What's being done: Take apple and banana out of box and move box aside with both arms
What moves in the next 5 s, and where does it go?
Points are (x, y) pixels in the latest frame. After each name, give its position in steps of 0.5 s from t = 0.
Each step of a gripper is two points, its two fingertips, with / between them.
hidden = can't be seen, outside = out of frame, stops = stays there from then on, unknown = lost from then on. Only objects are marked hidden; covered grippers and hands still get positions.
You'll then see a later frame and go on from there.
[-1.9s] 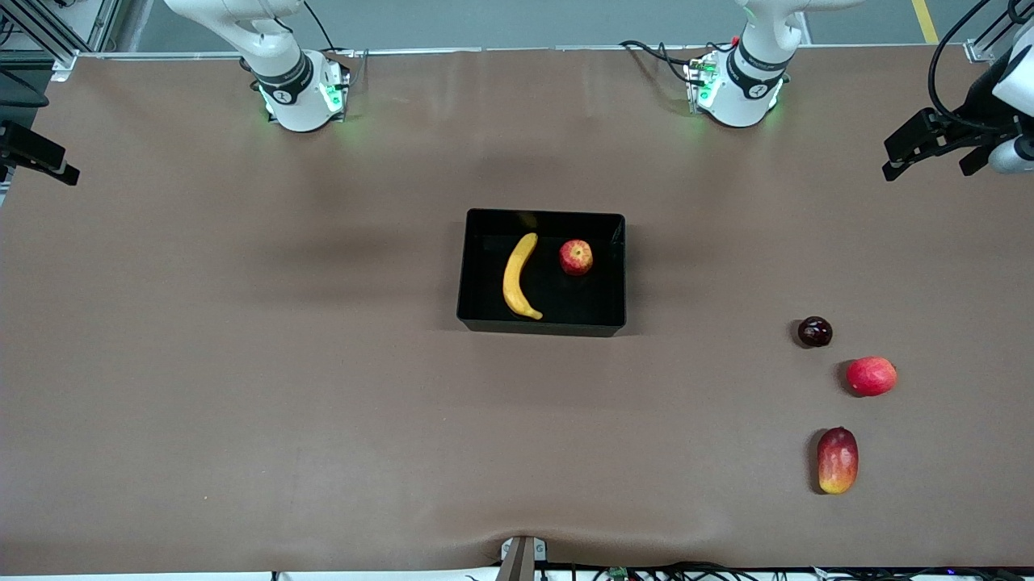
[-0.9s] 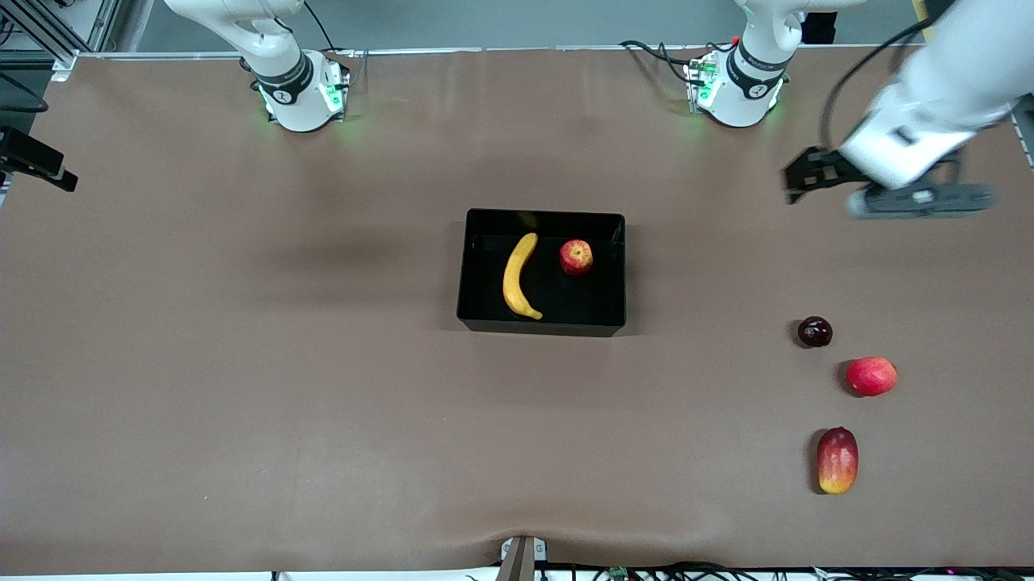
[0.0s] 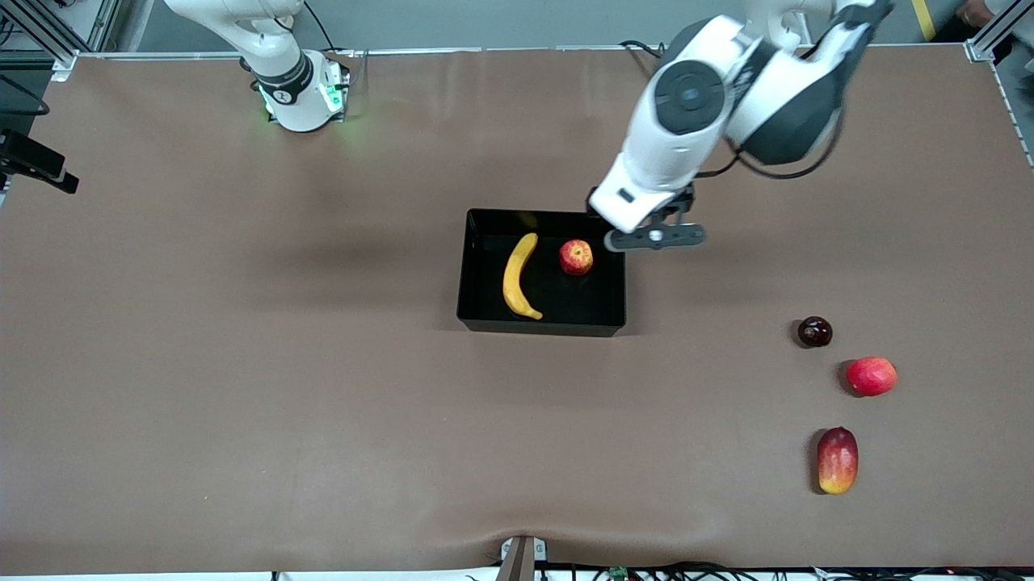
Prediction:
robot's left gripper: (603, 218)/(657, 215) (560, 234)/(607, 230) (560, 246)/(603, 241) (554, 259)/(595, 251) (558, 260)/(586, 254) (564, 268)/(594, 259) (633, 297)/(668, 291) (700, 331)/(734, 333) (730, 351)/(762, 354) (740, 354)/(772, 358) (740, 358)/(779, 361)

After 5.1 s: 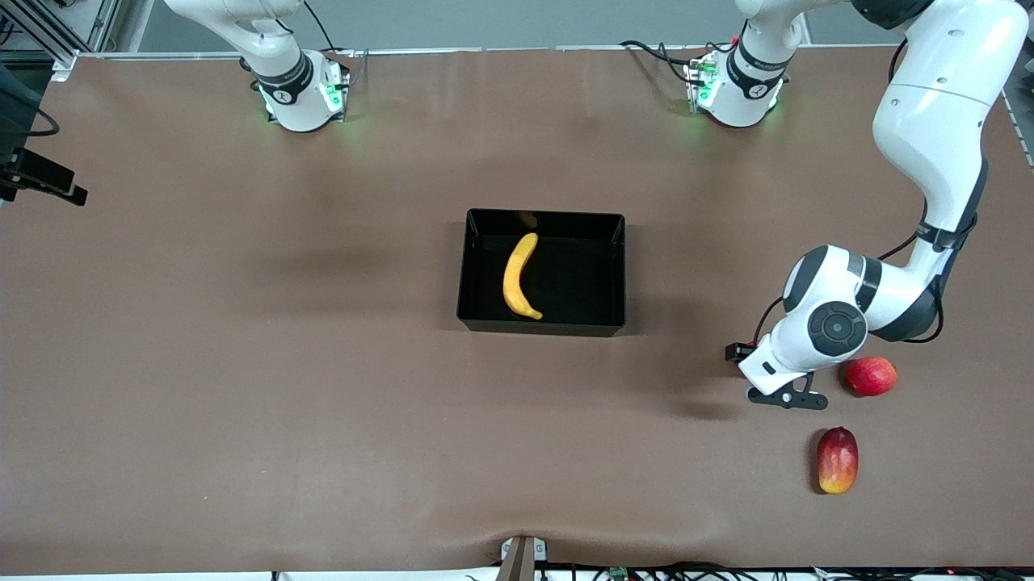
yellow banana: (519, 276) (519, 276) (519, 276) (519, 276) (521, 278) (534, 290) (585, 312) (698, 357) (771, 390) (789, 405) (783, 415)
robot's left gripper: (738, 359)/(782, 363) (671, 331)/(720, 335) (539, 271)/(585, 273) (498, 269)/(540, 272) (504, 278)/(535, 281) (515, 292)/(531, 294) (568, 302)/(587, 306) (689, 347)/(708, 354) (766, 368)/(784, 378) (778, 387)/(794, 398) (763, 403)/(777, 414)
robot's right gripper: (17, 195)/(82, 199) (17, 195)/(82, 199) (17, 195)/(82, 199) (50, 210)/(112, 212) (79, 220)/(137, 218) (165, 235)/(214, 225) (217, 248)/(262, 234) (322, 261)/(370, 259) (402, 285)/(447, 281) (448, 287)/(490, 285) (456, 282)/(471, 283)

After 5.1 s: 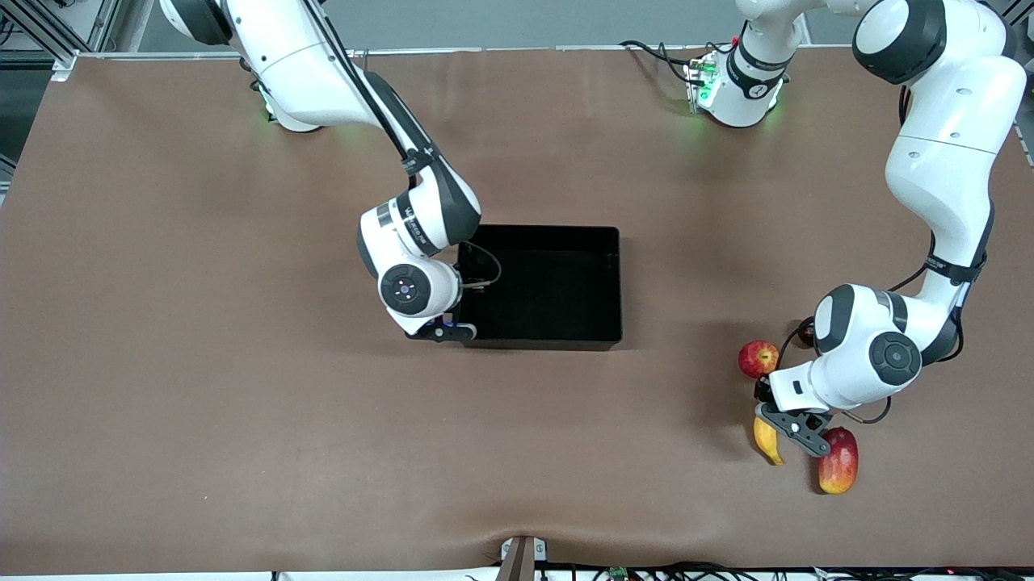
black box: (536, 287) (453, 290) (345, 294) (255, 290) (228, 284) stops
robot's left gripper: (760, 406)/(775, 417) (764, 412)/(806, 433) (776, 404)/(828, 415) (787, 363)/(845, 360) (875, 338)/(940, 328) (904, 293)/(972, 279) (908, 243)/(981, 227) (881, 223)/(949, 208) (881, 213)/(952, 202) (863, 207)/(933, 201) (851, 191)/(920, 189)
robot's right gripper: (458, 284)/(463, 284) (379, 283)/(381, 283) (266, 291)/(269, 291) (171, 289)/(174, 289) (149, 285)/(151, 285) (158, 283)/(172, 282) (93, 329)/(140, 317) (49, 354)/(110, 334) (25, 251)/(92, 237) (23, 156)/(100, 147) (22, 173)/(91, 161)

